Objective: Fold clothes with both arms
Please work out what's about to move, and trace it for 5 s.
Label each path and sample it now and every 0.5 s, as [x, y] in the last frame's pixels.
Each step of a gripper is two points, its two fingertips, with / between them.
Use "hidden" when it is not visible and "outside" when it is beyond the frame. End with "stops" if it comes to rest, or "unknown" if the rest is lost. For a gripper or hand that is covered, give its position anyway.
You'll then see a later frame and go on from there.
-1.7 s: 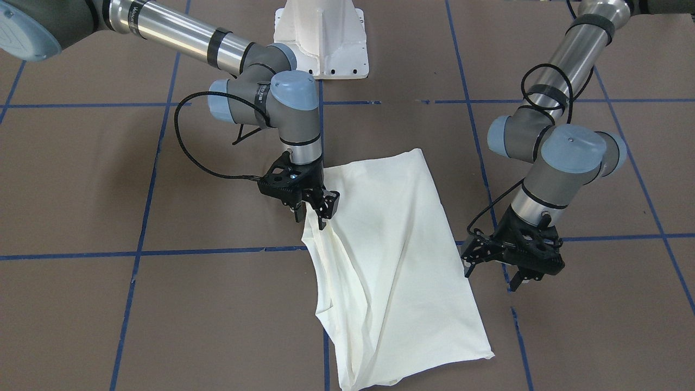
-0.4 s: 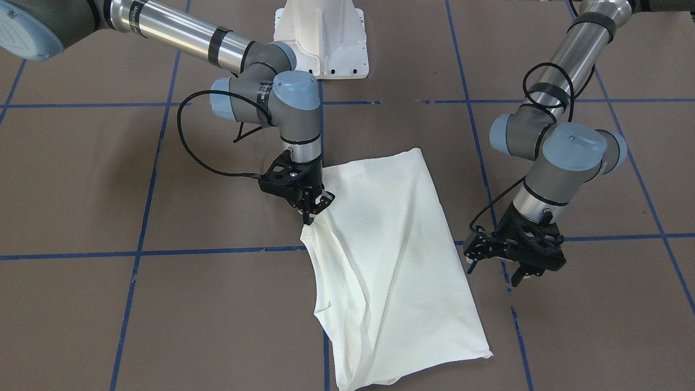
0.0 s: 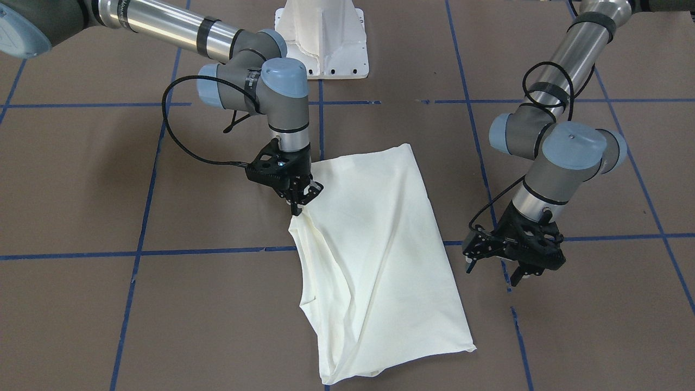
white shirt: [378, 266] [349, 247] [329, 235] stops
robot's left gripper: [510, 284]/[468, 272] [505, 279]/[464, 267] [459, 245]/[421, 234] [388, 161]/[355, 154] [382, 139]/[362, 138] [389, 138]/[369, 138] [389, 136]/[370, 136] [385, 133]/[367, 133] [374, 133]/[374, 133] [371, 130]/[370, 130] [369, 129]/[368, 129]
robot's right gripper: [296, 215]/[296, 214] [267, 184]/[266, 183] [271, 158]/[247, 156] [260, 134]/[228, 135] [257, 134]/[226, 135] [257, 134]/[225, 135] [256, 135]/[225, 136] [256, 135]/[225, 136] [256, 136]/[224, 136] [268, 137]/[239, 129] [282, 147]/[254, 135]

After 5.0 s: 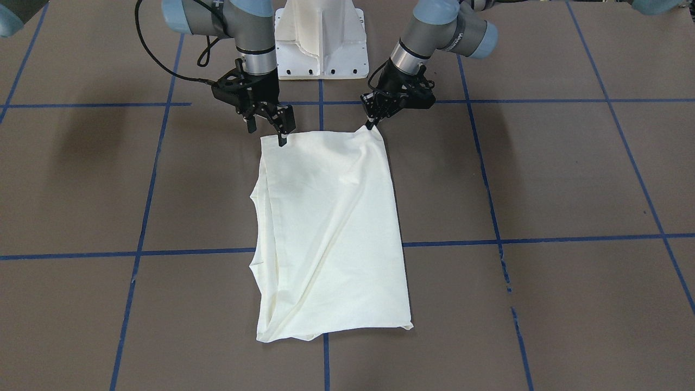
white shirt: [329, 236] [329, 236] [329, 236] [329, 235] [329, 229] [328, 215] [327, 193] [320, 136] [321, 154] [322, 173] [322, 187]
robot's left gripper: [369, 129]/[368, 129] [369, 129]/[369, 129] [369, 128]/[369, 128] [369, 127]/[369, 127] [369, 127]/[368, 127] [367, 124]/[366, 124] [365, 82]/[364, 82] [368, 36]/[367, 36] [365, 67]/[365, 67] [371, 125]/[370, 125] [372, 169]/[371, 169]
robot's right gripper: [282, 147]/[254, 135] [282, 156]/[253, 143] [281, 165]/[253, 153] [279, 169]/[255, 158] [277, 169]/[264, 163] [272, 164]/[271, 164] [272, 123]/[271, 123] [261, 83]/[260, 83] [256, 115]/[255, 115] [261, 160]/[260, 160] [260, 192]/[259, 192]

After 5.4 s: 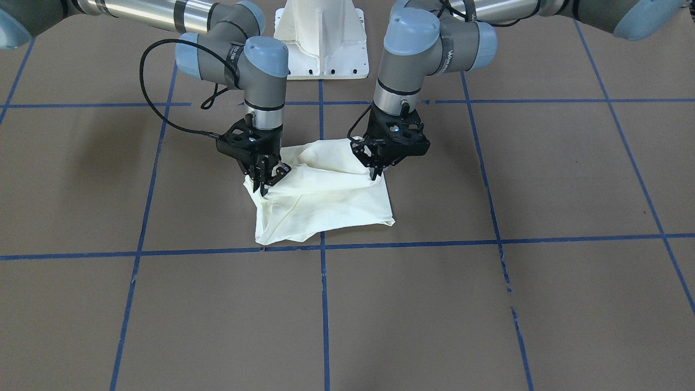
robot's left gripper: [375, 179]/[374, 179] [389, 177]/[367, 176] [402, 167]/[361, 160] [402, 165]/[361, 158] [403, 163]/[362, 155] [403, 162]/[362, 155] [402, 161]/[361, 153] [388, 170]/[352, 156] [381, 179]/[348, 161] [365, 163]/[334, 144] [359, 154]/[330, 134]
robot's right gripper: [262, 195]/[258, 194] [278, 192]/[252, 183] [298, 168]/[261, 160] [307, 161]/[272, 155] [299, 177]/[264, 170] [276, 225]/[239, 214] [265, 266]/[225, 256] [258, 243]/[219, 240] [251, 239]/[212, 237] stops

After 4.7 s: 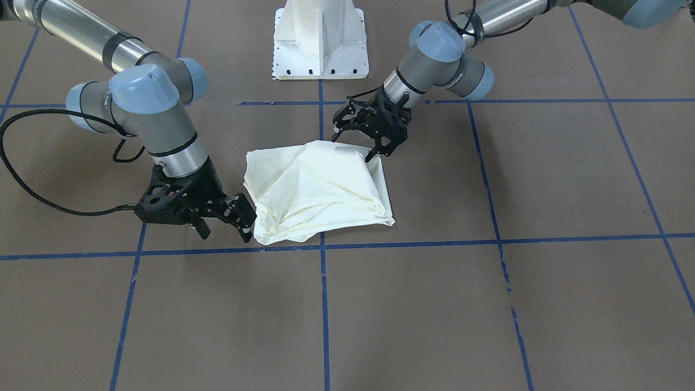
robot's left gripper: [364, 161]/[333, 142] [355, 144]/[327, 123] [357, 129]/[330, 108] [368, 119]/[341, 98] [366, 138]/[340, 126] [348, 133]/[322, 122] [354, 134]/[327, 122] [351, 130]/[325, 119] [346, 137]/[320, 129] [350, 141]/[324, 135] [344, 135]/[319, 126]

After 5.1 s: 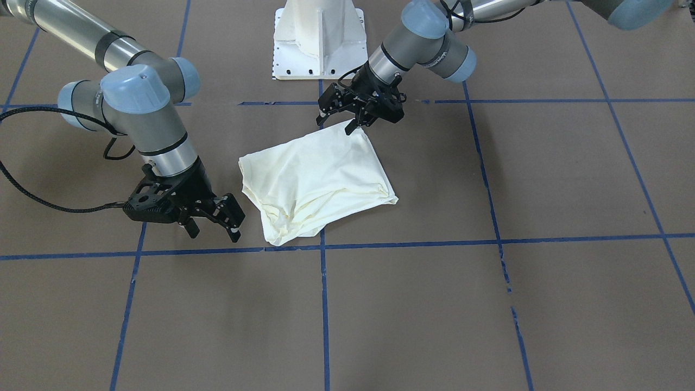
robot's left gripper: [345, 134]/[318, 125] [368, 137]/[335, 128] [397, 128]/[359, 117] [476, 136]/[435, 122] [612, 141]/[564, 125] outside/[664, 122] outside/[685, 102] outside/[687, 102] outside/[689, 103] stops
robot's right gripper: [236, 240]/[198, 237] [220, 231]/[179, 228] [170, 202]/[124, 203] [36, 184]/outside outside outside outside outside outside stops

